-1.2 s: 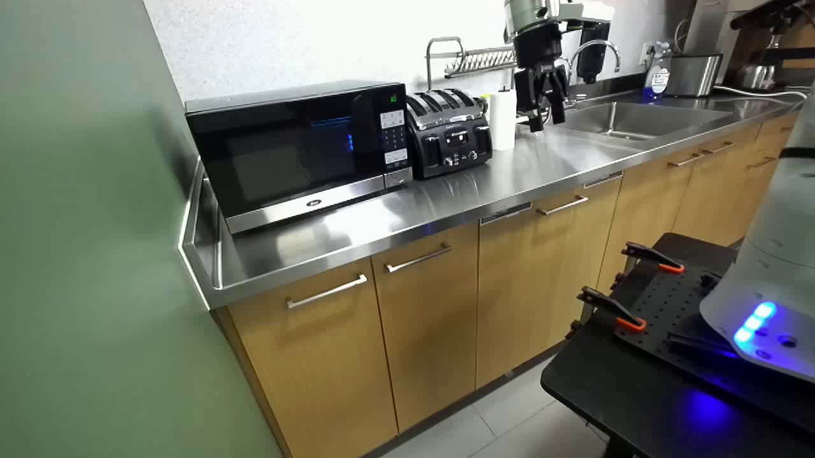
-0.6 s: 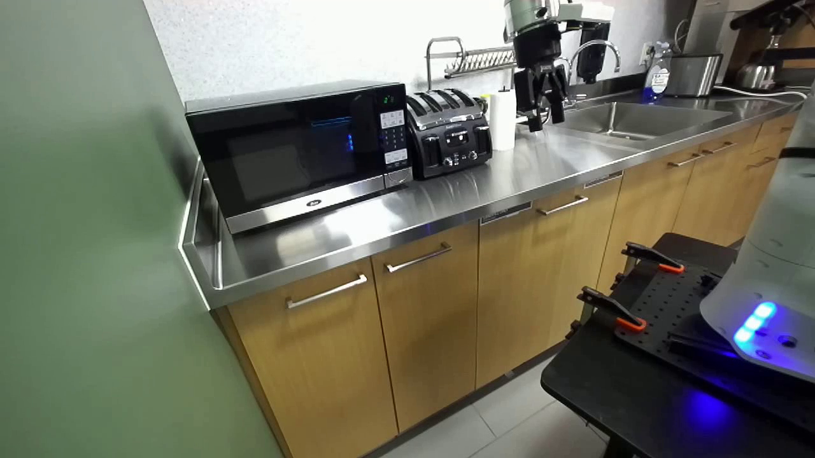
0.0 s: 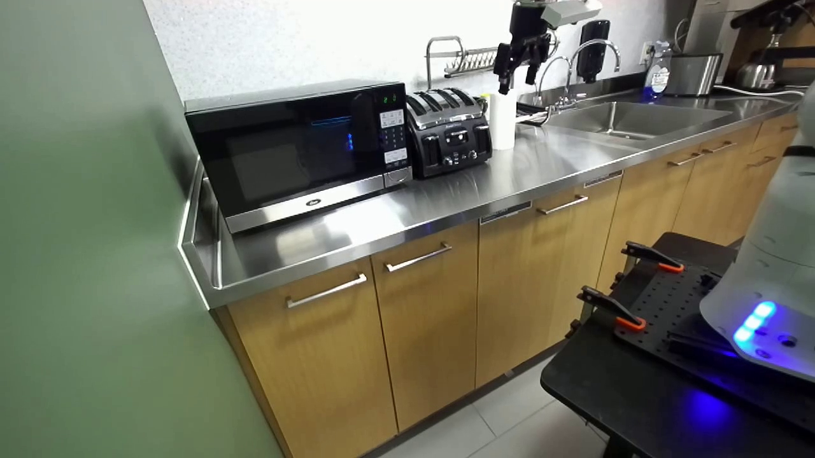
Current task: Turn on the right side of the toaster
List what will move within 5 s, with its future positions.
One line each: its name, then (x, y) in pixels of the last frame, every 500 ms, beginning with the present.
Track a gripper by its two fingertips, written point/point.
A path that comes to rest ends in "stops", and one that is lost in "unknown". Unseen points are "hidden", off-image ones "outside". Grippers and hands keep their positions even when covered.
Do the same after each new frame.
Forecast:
gripper: (528, 84)/(504, 93) (523, 84)/(497, 91) (519, 85)/(497, 91) (497, 104)/(490, 106) (486, 117)/(485, 117) (484, 123)/(483, 123) (484, 127)/(483, 127) (485, 141)/(484, 141) (485, 147)/(485, 147) (485, 146)/(485, 146) (482, 130)/(481, 130)

